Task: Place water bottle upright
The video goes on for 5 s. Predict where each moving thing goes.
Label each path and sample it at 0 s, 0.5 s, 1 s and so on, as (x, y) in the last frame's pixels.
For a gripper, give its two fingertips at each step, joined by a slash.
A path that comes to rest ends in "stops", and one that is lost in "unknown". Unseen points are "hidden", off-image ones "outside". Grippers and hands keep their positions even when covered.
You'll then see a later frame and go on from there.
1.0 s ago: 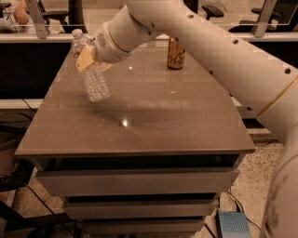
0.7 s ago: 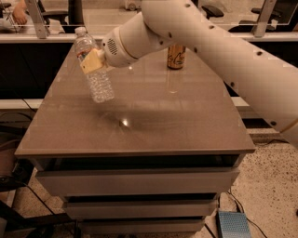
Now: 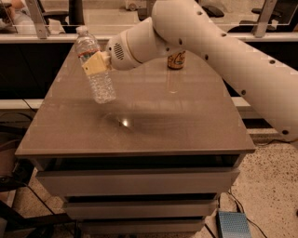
clear plastic water bottle: (95, 66) (97, 65) (99, 63) (102, 63) (107, 66) (115, 68) (119, 69) (119, 73) (120, 74) stops
robot gripper with yellow fingers: (85, 72)/(95, 62) (88, 71)/(97, 61) (92, 70)/(99, 59) (96, 71)/(102, 60) (101, 76)/(106, 64) (111, 79)/(114, 66) (115, 79)/(118, 66) (115, 82)/(118, 69) (115, 83)/(119, 71) (116, 87)/(120, 70) (116, 94)/(121, 68)

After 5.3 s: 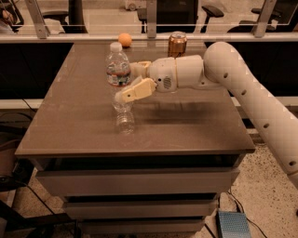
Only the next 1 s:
robot gripper with yellow fingers: (115, 99)/(121, 67) (123, 102)/(136, 64) (136, 106)/(153, 63)

